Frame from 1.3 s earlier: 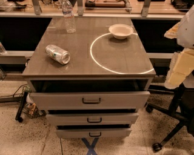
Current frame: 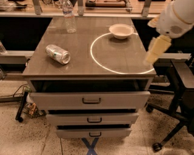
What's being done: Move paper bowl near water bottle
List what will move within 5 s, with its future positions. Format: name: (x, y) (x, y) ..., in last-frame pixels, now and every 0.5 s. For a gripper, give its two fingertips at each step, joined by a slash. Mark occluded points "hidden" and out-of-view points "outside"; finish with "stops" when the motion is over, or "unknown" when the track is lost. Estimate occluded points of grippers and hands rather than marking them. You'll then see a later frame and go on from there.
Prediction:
white paper bowl: (121, 31) (121, 31) (121, 31) (121, 31) (121, 31) (121, 31) (121, 31) (121, 31) (121, 31) (120, 28) (119, 18)
robot gripper with yellow fingers: (146, 63)/(148, 24) (143, 54)/(148, 16) (135, 50)/(141, 15) (124, 48)/(132, 15) (114, 44)/(125, 15) (109, 43)/(123, 16) (107, 41)/(122, 18) (109, 40)/(121, 21) (112, 38)/(118, 27) (112, 31)/(115, 26) (112, 22)/(113, 18)

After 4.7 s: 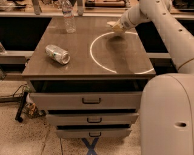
white paper bowl: (119, 27) (116, 18) (110, 19) (103, 19) (96, 22) (90, 26) (87, 28) (84, 30) (83, 32) stops
robot gripper with yellow fingers: (112, 29)/(114, 25) (110, 23)/(111, 18) (104, 24)/(106, 19) (98, 25)/(100, 20) (92, 27)/(94, 23) (86, 31)/(88, 26) (82, 33)/(84, 28) (80, 37)/(83, 27) (80, 45)/(84, 22) (92, 39)/(100, 11) (110, 24)/(121, 1)

